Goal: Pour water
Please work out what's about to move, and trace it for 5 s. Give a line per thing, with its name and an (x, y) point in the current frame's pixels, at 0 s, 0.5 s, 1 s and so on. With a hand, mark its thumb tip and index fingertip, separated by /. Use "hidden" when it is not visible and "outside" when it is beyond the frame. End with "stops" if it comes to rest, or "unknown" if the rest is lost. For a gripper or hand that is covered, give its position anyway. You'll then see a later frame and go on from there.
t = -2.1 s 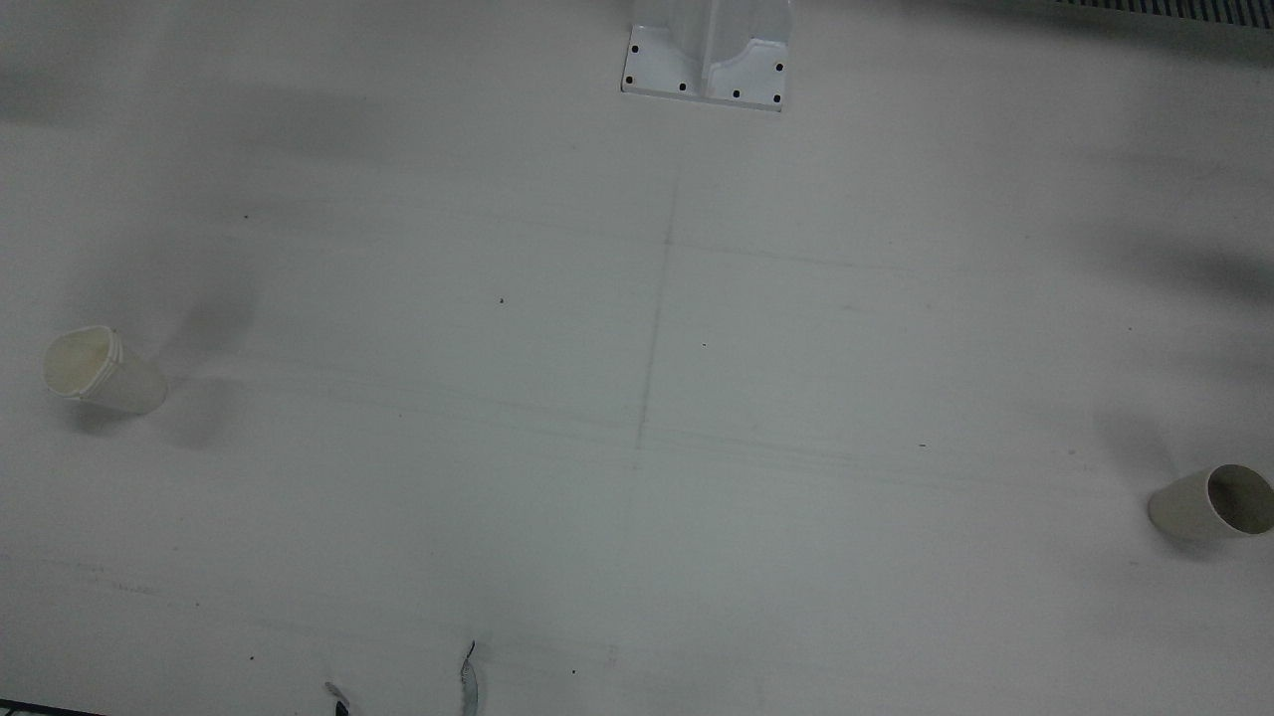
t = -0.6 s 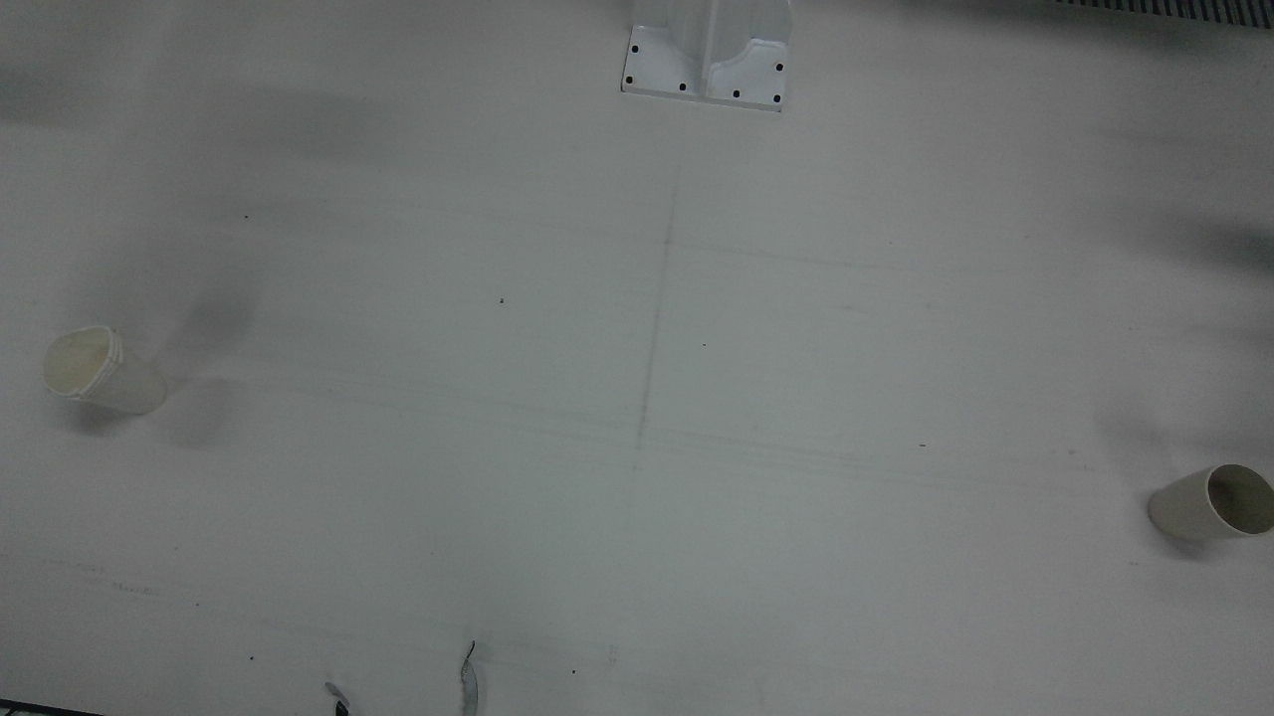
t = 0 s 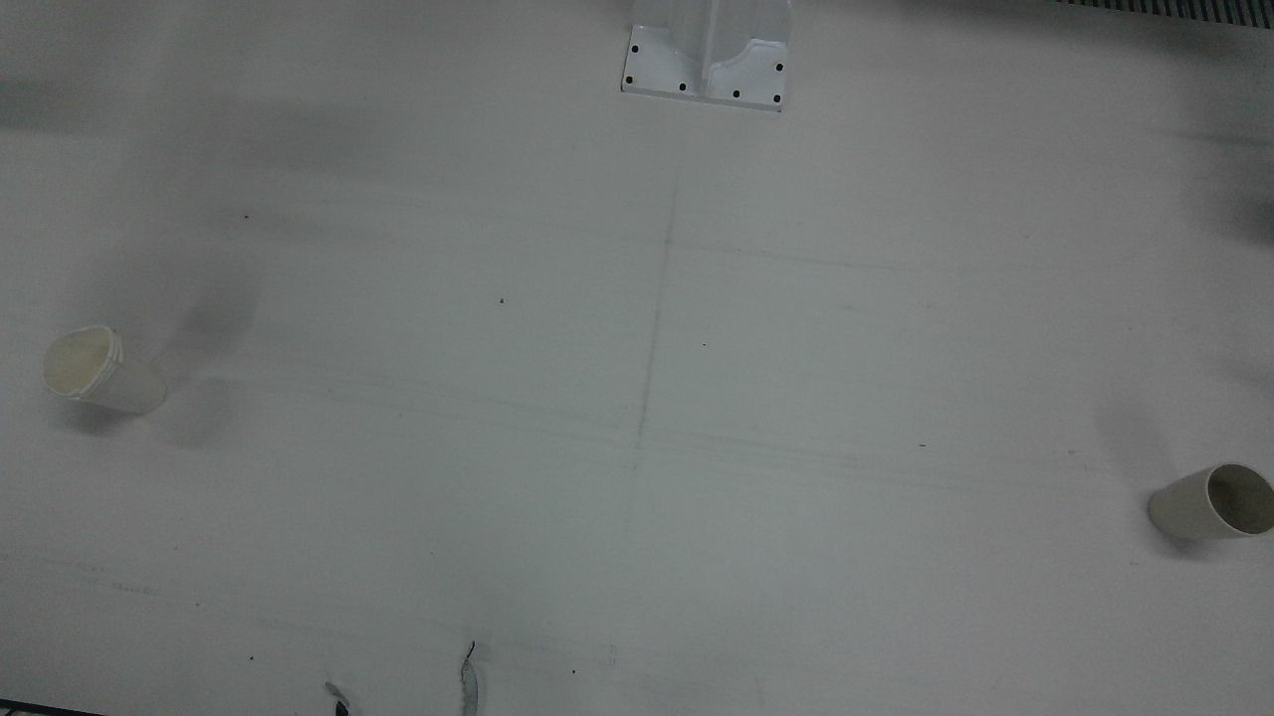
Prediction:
round beige paper cup: (1212, 503) (1212, 503) (1212, 503) (1212, 503) (1212, 507) (1211, 515) (1206, 519) (1187, 507) (1168, 496) stops
right robot hand: outside outside outside (1246, 404)/(1272, 545) (1226, 419)/(1256, 552) (1189, 446)/(1224, 565) (1155, 467)/(1193, 570) (1133, 466)/(1171, 547) (1110, 465)/(1148, 525) stops

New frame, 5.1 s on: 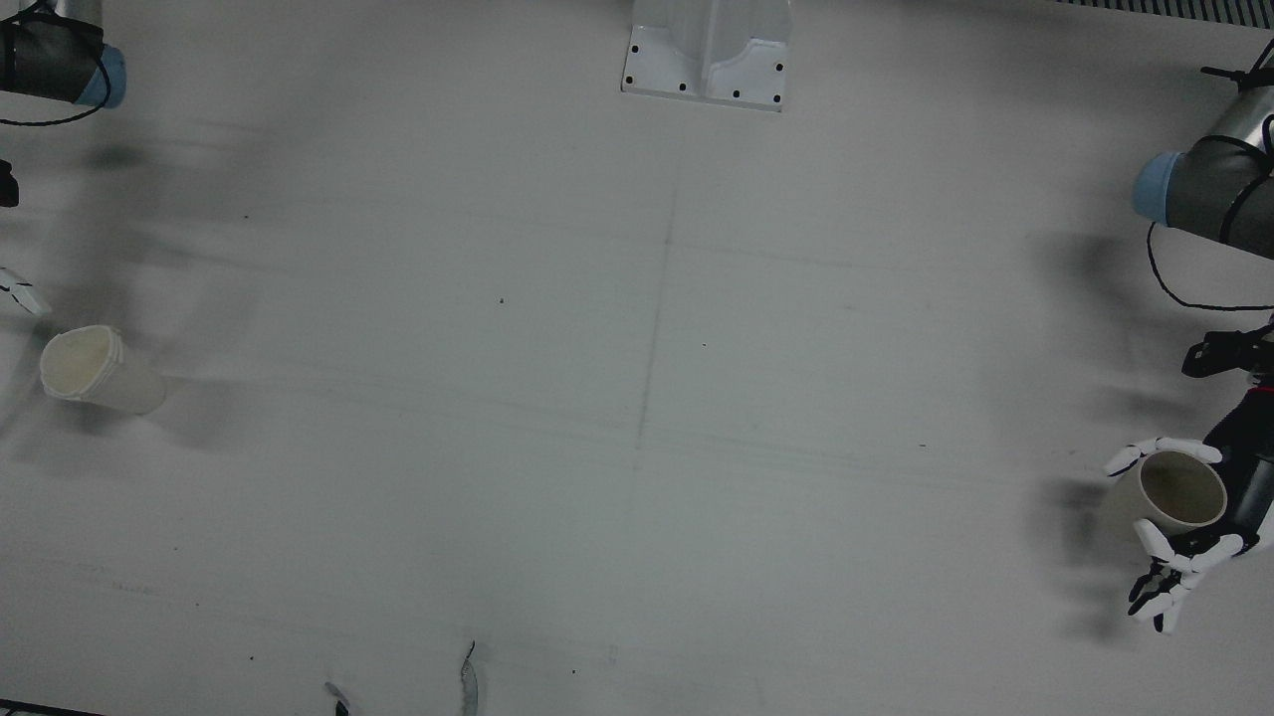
crumpled white paper cup: (104, 372) (104, 372) (104, 372) (107, 358) (111, 339) (114, 312) (105, 249) (97, 185) (204, 186) (332, 199) (450, 211)
round beige paper cup: (1165, 495) (1172, 495) (1180, 495) (1184, 493) (1186, 489) (1153, 476) (920, 418) (687, 359) (631, 345) (608, 338) (600, 336)
left robot hand: (50, 312)/(0, 418) (81, 319)/(21, 429) (112, 326)/(41, 440) (111, 320)/(64, 417) (96, 308)/(88, 380) (86, 289)/(111, 339) (99, 226)/(132, 283) (112, 163)/(154, 227) (219, 157)/(270, 239) (343, 162)/(404, 263) (458, 167)/(528, 284)
right robot hand: (1105, 473)/(1139, 523) (1113, 473)/(1149, 524) (1120, 473)/(1159, 525) (1125, 470)/(1164, 522) (1128, 465)/(1167, 517) (1098, 451)/(1131, 504) (887, 383)/(889, 443) (676, 315)/(646, 381) (623, 298)/(589, 366) (599, 290)/(565, 360) (589, 287)/(557, 358)

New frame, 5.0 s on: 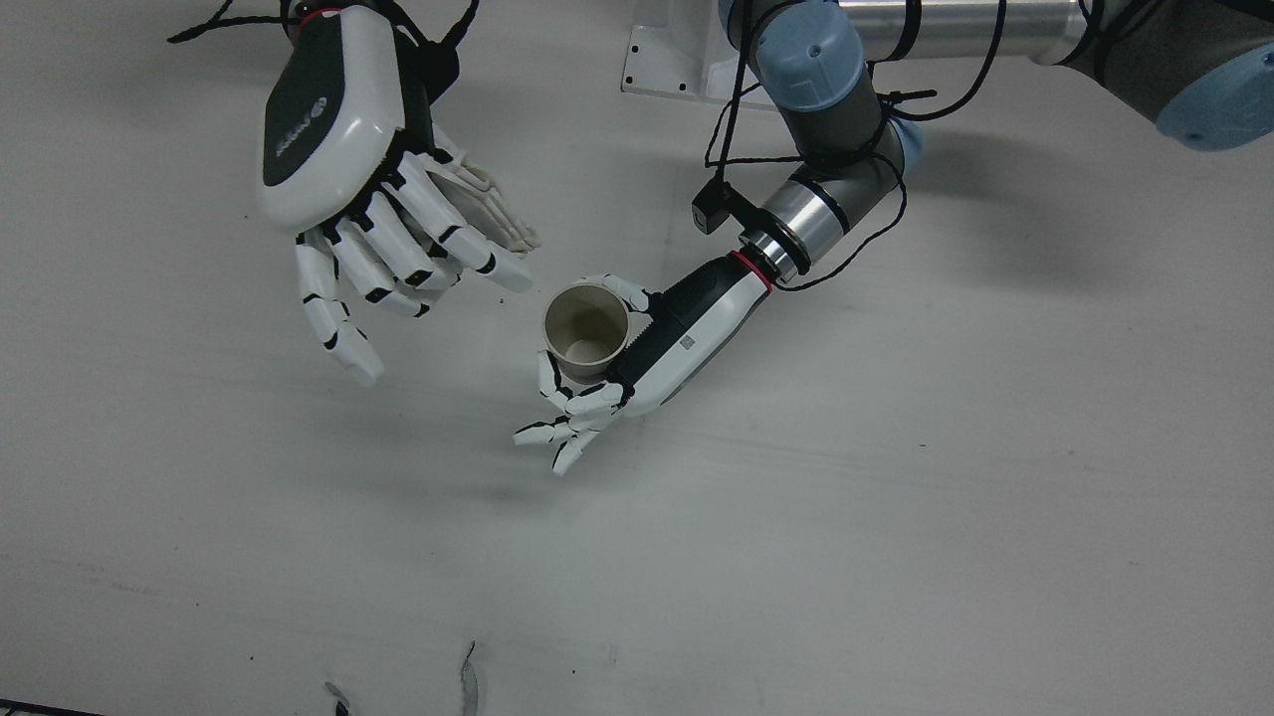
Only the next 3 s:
crumpled white paper cup: (450, 211) hidden hidden hidden hidden hidden (120, 469)
round beige paper cup: (587, 332) (757, 381) (926, 430) (1068, 469) (1114, 477) (1150, 495) (1165, 501)
right robot hand: (577, 282)/(543, 354) (732, 339)/(720, 405) (886, 396)/(896, 456) (1016, 442)/(1042, 496) (1060, 451)/(1088, 503) (1095, 470)/(1126, 523) (1115, 471)/(1141, 531)

